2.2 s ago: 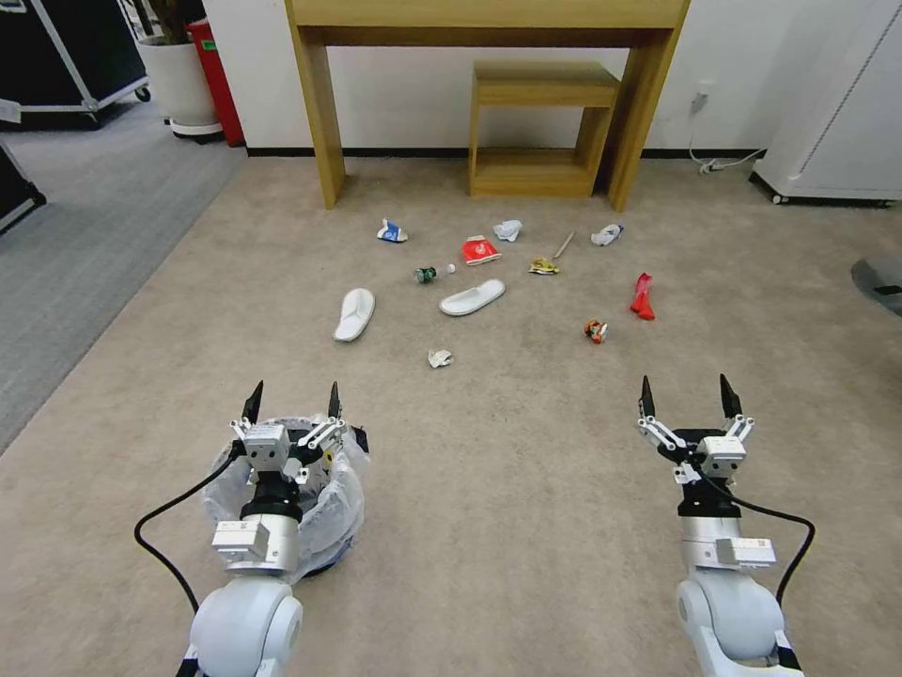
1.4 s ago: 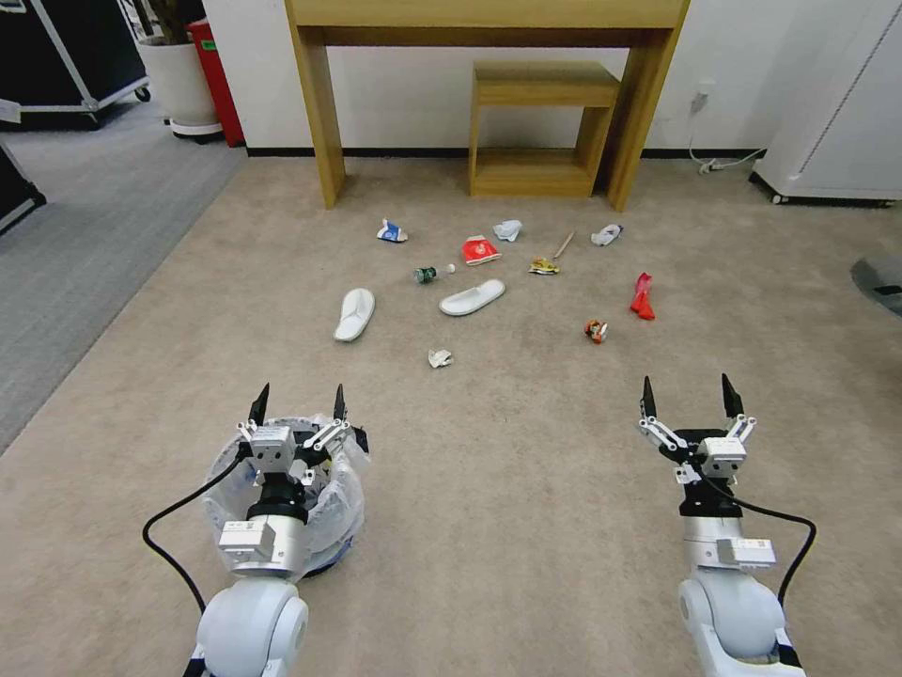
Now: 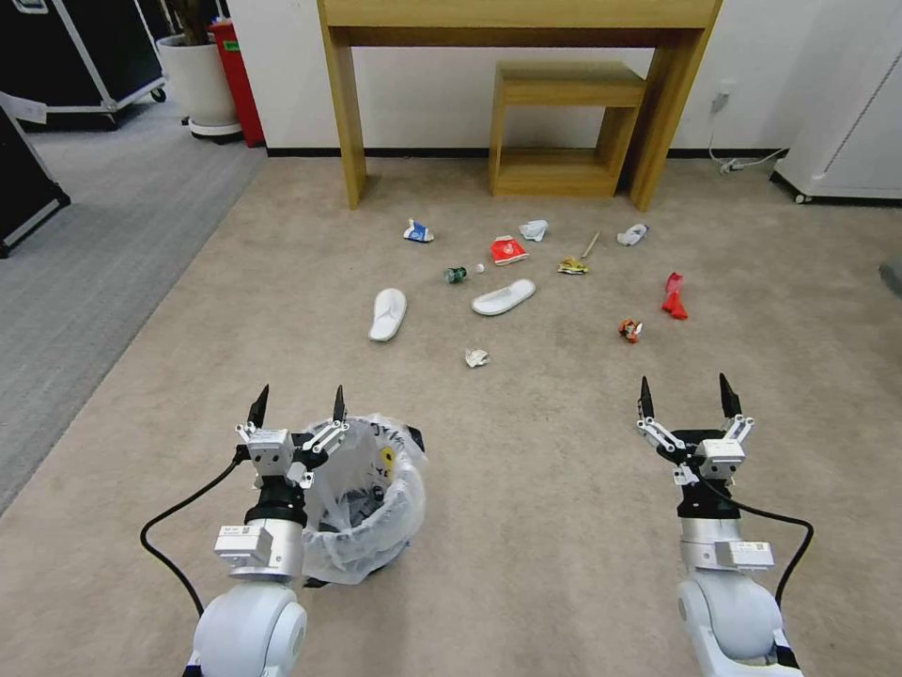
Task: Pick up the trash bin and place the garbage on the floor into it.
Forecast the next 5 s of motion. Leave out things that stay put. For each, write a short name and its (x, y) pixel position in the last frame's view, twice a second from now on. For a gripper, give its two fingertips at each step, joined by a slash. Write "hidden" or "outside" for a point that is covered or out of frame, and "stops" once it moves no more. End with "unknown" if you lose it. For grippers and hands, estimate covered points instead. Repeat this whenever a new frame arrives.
trash bin with white liner: (352, 499) (361, 499) (370, 499) (376, 507) (377, 520) (377, 524) (381, 529) (388, 529) stops
crumpled off-white paper: (476, 358) (482, 358) (488, 358) (493, 362) (494, 367) (494, 369) (497, 371) (503, 371) stops
robot's left gripper: (270, 392)/(342, 391) (267, 394)/(338, 393) (268, 397)/(340, 395) (273, 398)/(344, 398) (274, 398)/(345, 397) (274, 400)/(345, 399) (271, 400)/(344, 399) (264, 403)/(337, 401) (288, 428)/(354, 422) (322, 467)/(385, 461) (278, 475)/(345, 474)
robot's right gripper: (726, 378)/(648, 381) (725, 380)/(646, 383) (730, 380)/(649, 382) (725, 380)/(646, 382) (724, 378)/(645, 381) (716, 377)/(637, 383) (717, 380)/(637, 385) (724, 379)/(643, 384) (722, 382)/(642, 387) (747, 393)/(663, 397) (764, 401)/(677, 403)

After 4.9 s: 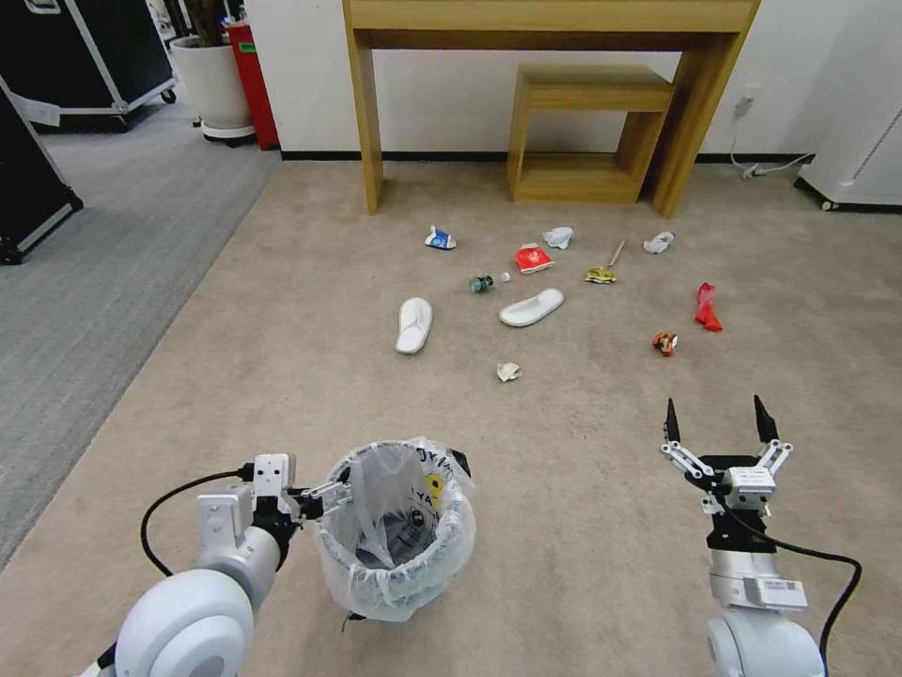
trash bin with white liner: (395, 529) (395, 529) (395, 529) (395, 529) (395, 529) (402, 520) (404, 520) (403, 520) (408, 530) stops
robot's left gripper: (286, 474)/(352, 473) (274, 488)/(339, 487) (304, 505)/(365, 501) (309, 523)/(368, 517) (304, 531)/(362, 523) (317, 512)/(371, 501) (322, 502)/(376, 491) (324, 506)/(375, 496) (342, 510)/(361, 506) (352, 521)/(353, 521) (353, 523)/(353, 523)
robot's right gripper: (758, 401)/(672, 403) (771, 400)/(683, 401) (769, 398)/(681, 398) (760, 394)/(673, 396) (756, 393)/(670, 396) (753, 396)/(668, 399) (758, 396)/(672, 398) (759, 391)/(673, 394) (772, 390)/(684, 391) stops

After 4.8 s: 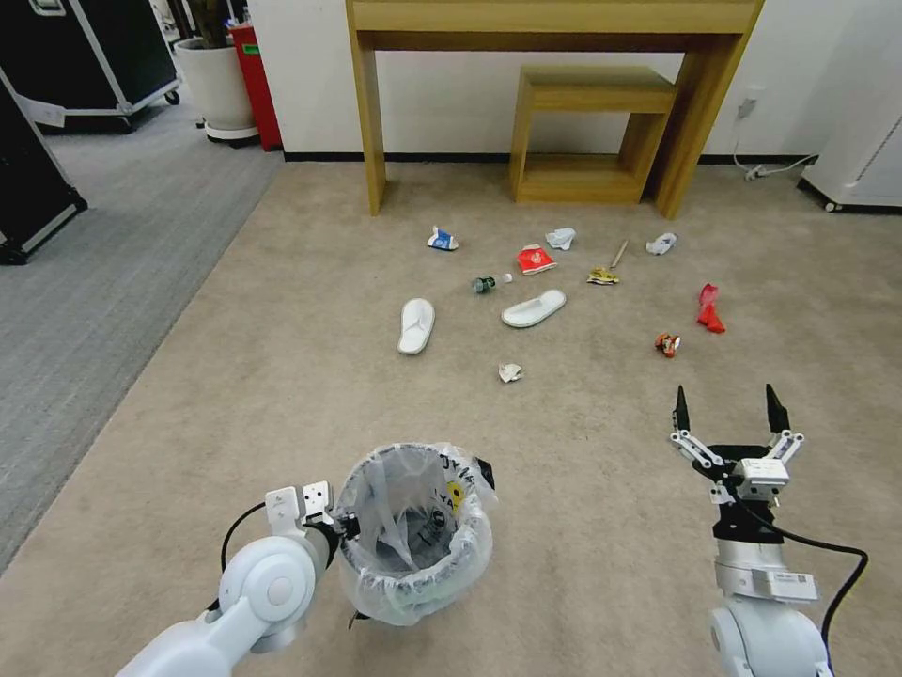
trash bin with white liner: (414, 533) (410, 522) (389, 493) (370, 479) (354, 487) (339, 496) (328, 491) (322, 483) (324, 494) (327, 506) (305, 502)
crumpled off-white paper: (510, 372) (507, 371) (507, 371) (507, 371) (507, 371) (507, 371) (509, 385) (512, 405) (513, 412) (514, 419) (514, 420)
robot's left gripper: (354, 524)/(354, 523) (346, 510)/(346, 510) (321, 487)/(321, 487) (300, 476)/(301, 476) (281, 476)/(281, 476) (272, 491)/(272, 490) (260, 484)/(261, 484) (252, 483)/(252, 482) (265, 492)/(265, 492) (261, 499)/(262, 499) (240, 502)/(241, 502)
robot's right gripper: (773, 390)/(684, 390) (772, 391)/(684, 392) (768, 394)/(680, 393) (768, 390)/(679, 390) (752, 395)/(666, 393) (726, 397)/(644, 397) (719, 397)/(638, 398) (721, 393)/(641, 395) (728, 389)/(647, 391) stops

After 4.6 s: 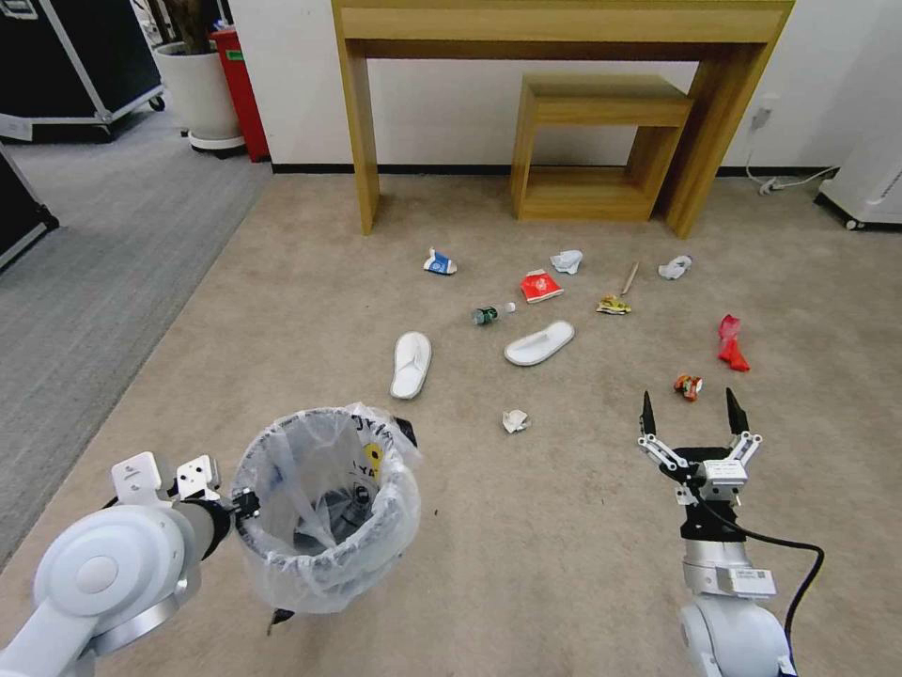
trash bin with white liner: (327, 508) (300, 501) (272, 494) (283, 504) (286, 508) (280, 500) (282, 503) stops
crumpled off-white paper: (514, 420) (514, 420) (514, 420) (515, 425) (517, 435) (520, 459) (523, 480) (527, 502) (530, 527) (535, 554) (540, 585)
robot's left gripper: (259, 502)/(260, 501) (230, 500)/(230, 499) (200, 490)/(201, 490) (211, 500)/(212, 500) (214, 503)/(214, 503) (209, 500)/(209, 500) (212, 503)/(213, 503) (212, 501)/(212, 501) (212, 504)/(212, 504) stops
robot's right gripper: (732, 394)/(650, 396) (733, 393)/(650, 396) (725, 391)/(645, 395) (720, 383)/(641, 387) (692, 380)/(618, 388) stops

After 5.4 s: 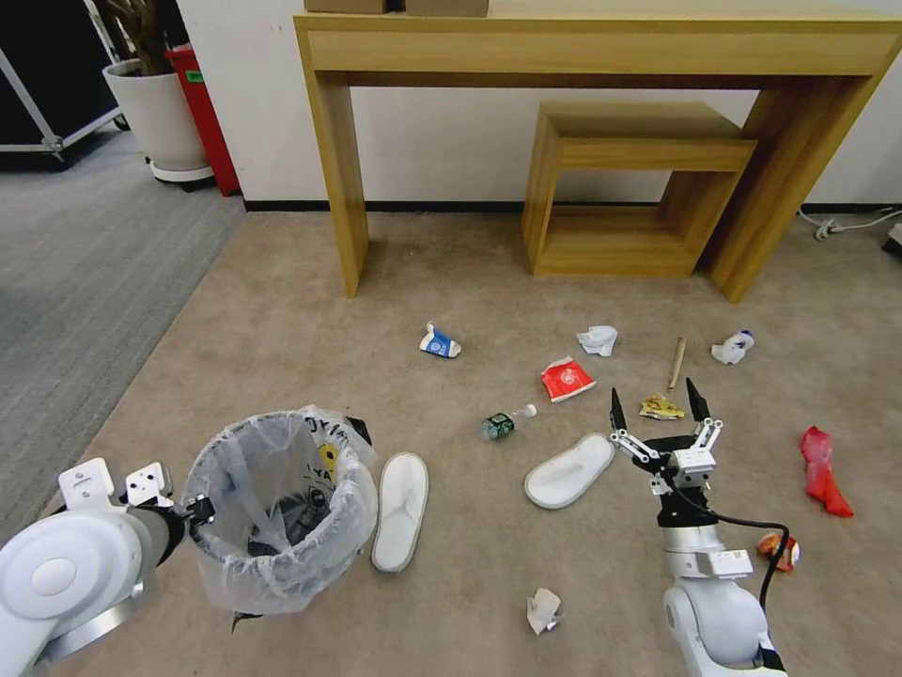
trash bin with white liner: (280, 511) (282, 512) (283, 513) (285, 521) (287, 534) (289, 546) (290, 555) (289, 561) (289, 566) (289, 574) (289, 582)
crumpled off-white paper: (544, 611) (546, 624) (548, 638) stops
robot's left gripper: (208, 511)/(209, 511) (210, 510)/(211, 510) (210, 513)/(210, 513) (213, 526)/(213, 526) (219, 537)/(219, 537) (218, 548)/(218, 548) (222, 558)/(222, 558) (220, 565)/(220, 565) (219, 573)/(219, 573) (216, 584)/(216, 584) (216, 591)/(216, 591)
robot's right gripper: (692, 383)/(617, 392) (715, 383)/(637, 386) (710, 417)/(644, 412) (661, 524)/(603, 514) (646, 641)/(583, 633) (632, 630)/(572, 625) (621, 620)/(563, 622) (623, 615)/(568, 629) (614, 625)/(560, 640) (595, 634)/(542, 649) (595, 632)/(542, 648)

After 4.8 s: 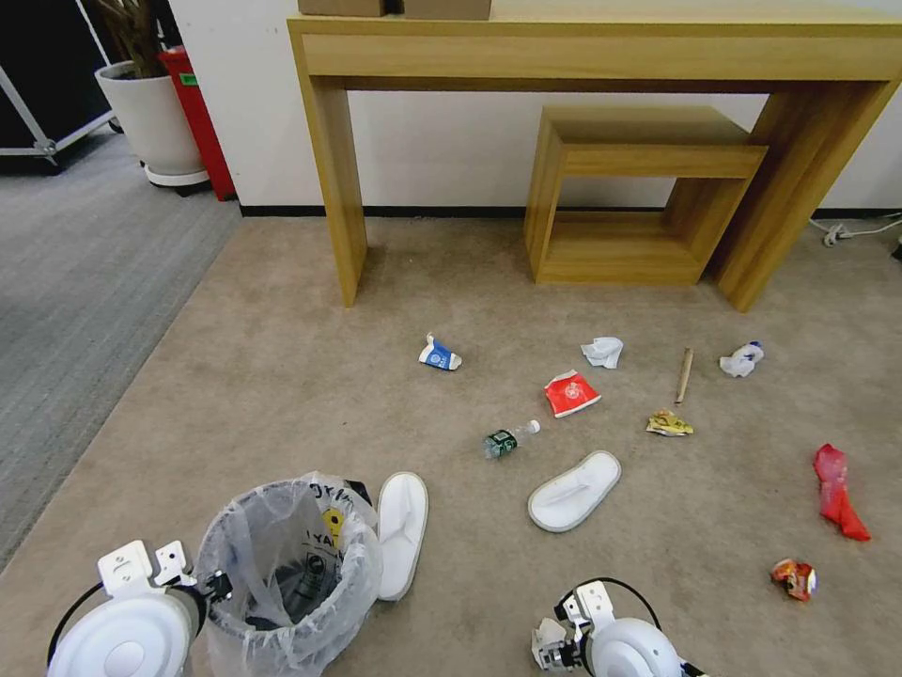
trash bin with white liner: (289, 580) (288, 586) (287, 592) (287, 597) (286, 600) (286, 602) (286, 600) (292, 588) (296, 566) (289, 551) (280, 553)
crumpled off-white paper: (548, 643) (547, 643) (546, 643) (540, 642) (538, 638) (552, 632) (547, 589) (515, 513) (458, 475) (393, 471) (302, 492)
robot's left gripper: (216, 588)/(216, 587) (214, 595)/(214, 595) (213, 603)/(213, 603) (211, 610)/(211, 610) (209, 618)/(209, 617) (208, 618)/(208, 618) (206, 617)/(207, 617) (212, 604)/(212, 604) (226, 564)/(226, 564) (215, 556)/(215, 556) (205, 557)/(206, 557)
robot's right gripper: (597, 634)/(544, 650) (593, 635)/(540, 650) (588, 638)/(535, 653) (585, 641)/(532, 655) (578, 638)/(532, 649) (559, 625)/(543, 628) (551, 610)/(551, 610) (507, 451)/(507, 451) (459, 502)/(459, 503) (399, 482)/(399, 483) (314, 493)/(314, 493)

